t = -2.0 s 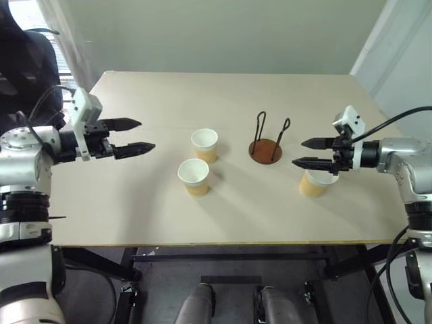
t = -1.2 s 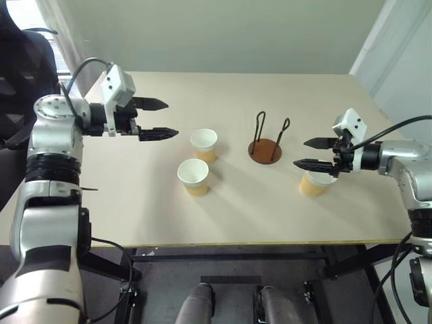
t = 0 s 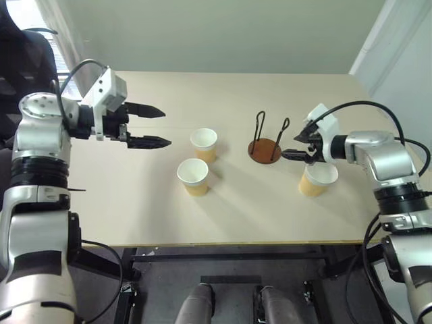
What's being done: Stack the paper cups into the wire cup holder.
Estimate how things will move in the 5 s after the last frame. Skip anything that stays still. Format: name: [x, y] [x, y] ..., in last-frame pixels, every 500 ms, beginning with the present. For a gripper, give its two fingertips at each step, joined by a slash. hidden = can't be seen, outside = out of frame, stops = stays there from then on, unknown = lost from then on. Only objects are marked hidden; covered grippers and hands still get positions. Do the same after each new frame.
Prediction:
wire cup holder with wooden base: [267, 142] [267, 142] [264, 140] [262, 139] [255, 141] [252, 159] [253, 167] [254, 168] stops
left gripper: [166, 115]/[171, 142] [166, 113]/[172, 142] [165, 116]/[171, 144] [163, 117]/[170, 144] [161, 118]/[168, 145] [161, 118]/[167, 146] [161, 118]/[167, 146] [161, 118]/[167, 146] [167, 118]/[172, 146] [178, 119]/[181, 147] [189, 119]/[190, 148]
right gripper: [294, 138]/[280, 154] [282, 128]/[269, 144] [275, 130]/[265, 145] [271, 138]/[269, 142] [265, 140]/[263, 143] [262, 158]/[260, 161] [265, 165]/[263, 168] [266, 167]/[264, 169] [276, 164]/[275, 172] [292, 159]/[291, 176] [308, 155]/[306, 179]

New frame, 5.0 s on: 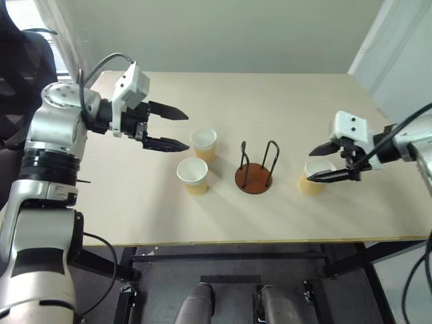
yellow and white paper cup: [317, 177] [317, 177] [318, 177] [318, 174] [315, 138] [294, 111] [274, 121] [268, 133] [272, 136] [268, 148] [260, 164]
right gripper: [308, 155]/[306, 179] [313, 165]/[317, 190] [317, 169]/[320, 193] [319, 177]/[318, 186] [319, 146]/[317, 151] [298, 122]/[295, 127] [278, 132]/[275, 137] [274, 143]/[271, 148] [278, 144]/[275, 151] [274, 144]/[273, 154] [274, 136]/[275, 147]

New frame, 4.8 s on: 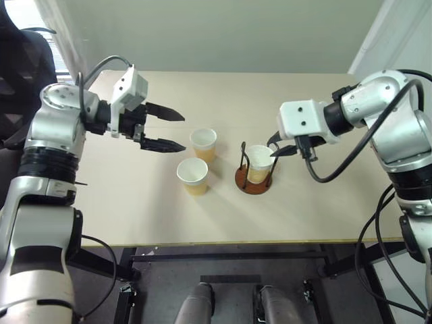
yellow and white paper cup: [205, 145] [205, 145] [205, 145] [205, 145] [205, 145] [205, 145] [203, 145] [196, 146] [192, 141] [214, 112] [243, 103]
left gripper: [185, 120]/[186, 148] [182, 119]/[181, 149] [186, 114]/[184, 145] [194, 114]/[188, 144] [194, 128]/[184, 152] [198, 135]/[187, 154] [197, 142]/[188, 155] [190, 147]/[187, 150] [186, 145]/[183, 148] [208, 118]/[204, 122] [236, 110]/[232, 115]
right gripper: [267, 144]/[269, 156] [285, 124]/[283, 134] [298, 115]/[293, 129] [302, 123]/[296, 141] [303, 126]/[298, 144] [305, 126]/[300, 144] [305, 126]/[300, 144] [306, 128]/[302, 148] [306, 126]/[303, 146] [312, 131]/[312, 152] [314, 135]/[315, 156]

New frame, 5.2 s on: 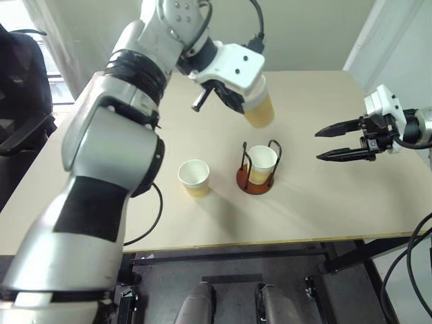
yellow and white paper cup: [255, 102] [257, 113] [255, 130] [258, 135] [260, 145] [262, 159] stops
left gripper: [248, 110]/[244, 114] [249, 119]/[245, 124] [247, 135]/[243, 139] [249, 140]/[245, 144] [255, 141]/[246, 149] [257, 124]/[232, 151] [209, 131]/[184, 156] [191, 164]/[160, 184] [190, 172]/[161, 188] [189, 175]/[171, 185] [188, 177]/[180, 182]
right gripper: [315, 136]/[316, 157] [316, 138]/[317, 159] [319, 140]/[321, 161] [320, 142]/[321, 164] [321, 144]/[323, 165] [324, 143]/[325, 165] [319, 143]/[321, 165] [317, 143]/[317, 164] stops

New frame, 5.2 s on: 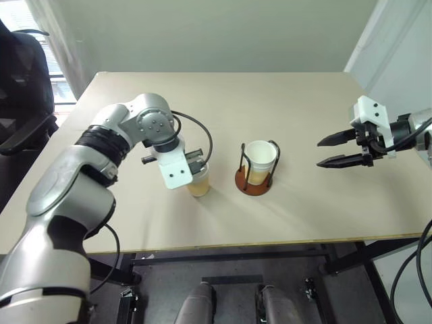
yellow and white paper cup: [195, 178] [205, 157] [224, 124] [241, 107] [257, 111] [259, 122] [260, 134] [262, 145] [265, 157] [259, 157] [254, 156]
left gripper: [188, 178]/[184, 181] [199, 159]/[195, 161] [219, 127]/[214, 130] [237, 110]/[232, 113] [252, 113]/[248, 117] [255, 124]/[250, 127] [254, 134]/[250, 137] [262, 136]/[245, 146] [271, 136]/[239, 155] [192, 113]/[190, 137] [134, 106]/[151, 125]
right gripper: [317, 145]/[316, 165] [317, 141]/[316, 161] [317, 135]/[317, 156] [321, 131]/[323, 153] [332, 130]/[335, 153] [338, 135]/[340, 159] [333, 137]/[336, 160] [332, 139]/[334, 162] [331, 142]/[333, 165] [325, 126]/[322, 146] [315, 122]/[311, 140]

